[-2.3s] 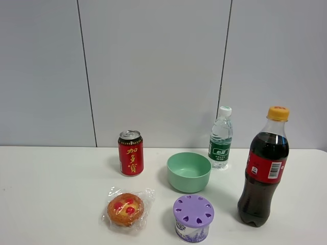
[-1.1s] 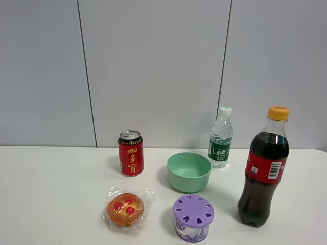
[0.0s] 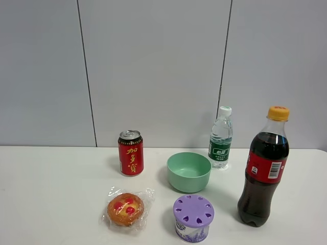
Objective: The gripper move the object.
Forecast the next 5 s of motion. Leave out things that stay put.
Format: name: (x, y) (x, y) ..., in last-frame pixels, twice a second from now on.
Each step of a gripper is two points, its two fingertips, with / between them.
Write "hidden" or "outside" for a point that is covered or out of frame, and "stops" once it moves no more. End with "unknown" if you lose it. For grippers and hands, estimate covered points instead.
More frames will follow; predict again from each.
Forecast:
red drink can: (131, 153) (131, 153) (131, 153) (131, 153) (131, 153) (131, 153) (131, 153) (131, 153) (131, 153) (131, 152) (134, 120)
black robot gripper: outside outside outside (112, 97)/(106, 93) (120, 136)/(117, 131) (130, 143)/(126, 134) (141, 149)/(136, 139) (145, 155)/(141, 145) (146, 157)/(142, 147) (148, 157)/(144, 147) (151, 122)/(145, 115)

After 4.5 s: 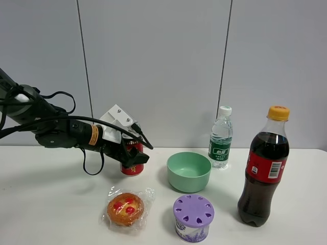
red drink can: (131, 153) (134, 122) (148, 100) (174, 105) (186, 123) (187, 128) (187, 138) (187, 150) (187, 154) (189, 155) (193, 158)
black robot gripper: (148, 159)/(144, 149) (151, 123)/(145, 117) (166, 101)/(158, 96) (194, 108)/(183, 103) (205, 127)/(194, 120) (205, 133)/(195, 125) (204, 143)/(195, 135) (203, 155)/(194, 146) (202, 159)/(194, 149) (203, 152)/(194, 141) (203, 134)/(194, 124)

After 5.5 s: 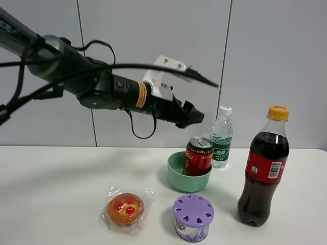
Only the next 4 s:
black robot gripper: (203, 117)/(194, 107) (129, 113)/(123, 106) (73, 110)/(69, 106) outside outside outside outside outside outside

